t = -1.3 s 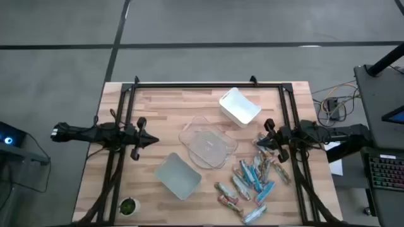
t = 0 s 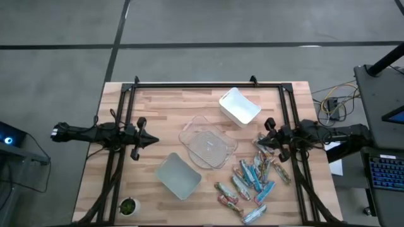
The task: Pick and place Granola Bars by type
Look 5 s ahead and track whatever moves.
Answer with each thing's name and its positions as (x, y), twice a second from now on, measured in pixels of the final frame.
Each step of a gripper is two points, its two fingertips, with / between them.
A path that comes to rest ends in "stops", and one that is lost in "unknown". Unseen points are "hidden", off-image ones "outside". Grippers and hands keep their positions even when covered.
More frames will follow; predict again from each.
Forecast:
right gripper: (256, 143)/(256, 144) (263, 130)/(263, 131) (270, 117)/(270, 118) (273, 105)/(273, 106) (260, 107)/(260, 108) (249, 111)/(249, 113) (246, 129)/(246, 130) (256, 137)/(256, 139) (261, 141)/(261, 143) (264, 142)/(264, 144) (268, 141)/(264, 144)

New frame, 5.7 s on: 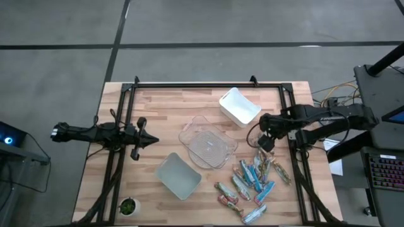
right gripper: (271, 136)/(262, 141) (271, 127)/(262, 132) (270, 127)/(261, 133) (271, 133)/(262, 139) (271, 138)/(262, 144) (271, 140)/(262, 146) (270, 143)/(264, 146) (269, 143)/(264, 146) (269, 143)/(264, 146) (267, 141)/(263, 144) (265, 137)/(260, 141)

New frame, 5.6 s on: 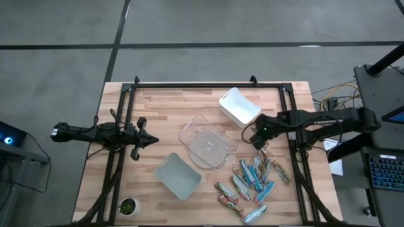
blue and silver granola bar: (259, 136) (256, 131) (249, 123) (235, 122) (223, 132) (213, 145) (203, 157) (191, 167) (188, 167) (186, 168) (184, 167)
right gripper: (262, 134)/(258, 137) (259, 129)/(254, 132) (252, 121)/(247, 125) (237, 120)/(234, 124) (225, 130)/(222, 135) (215, 144)/(212, 148) (205, 155)/(202, 160) (193, 165)/(190, 170) (190, 166)/(187, 170) (188, 166)/(185, 170) (186, 165)/(183, 170)

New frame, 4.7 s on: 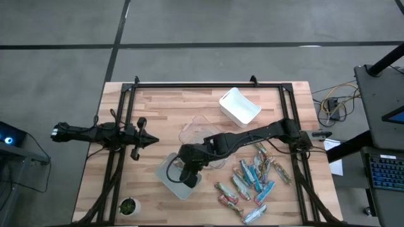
blue and silver granola bar: (185, 168) (184, 167) (182, 167) (182, 168) (178, 175) (175, 181) stops
right gripper: (187, 166)/(184, 170) (186, 165)/(183, 169) (184, 165)/(181, 169) (184, 166)/(181, 171) (185, 165)/(179, 173) (186, 164)/(178, 174) (189, 161)/(182, 172) (198, 157)/(192, 167) (212, 155)/(208, 165) (223, 164)/(221, 171) (232, 179)/(232, 181)

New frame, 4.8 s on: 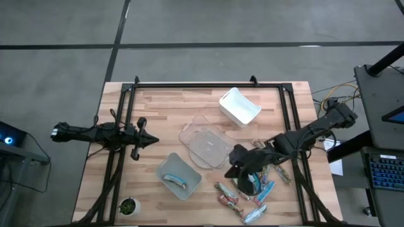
right gripper: (225, 175)/(225, 177) (242, 185)/(242, 187) (253, 186)/(254, 188) (261, 179)/(263, 181) (264, 171)/(267, 174) (263, 166)/(267, 170) (261, 161)/(267, 166) (262, 166)/(269, 171) (266, 175)/(272, 180) (265, 186)/(272, 191) (263, 190)/(270, 195)

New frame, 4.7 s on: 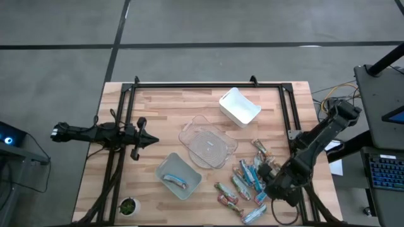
blue granola bar: (264, 192) (264, 192) (264, 192) (264, 192) (264, 193) (264, 194) (265, 194) (266, 194) (261, 194) (242, 194) (216, 194)
right gripper: (264, 190)/(270, 195) (263, 190)/(269, 195) (262, 190)/(269, 195) (262, 190)/(269, 195) (262, 191)/(268, 195) (262, 192)/(267, 195) (262, 192)/(267, 195) (264, 191)/(268, 194) (260, 190)/(265, 194) (242, 191)/(246, 194) (216, 191)/(219, 195)

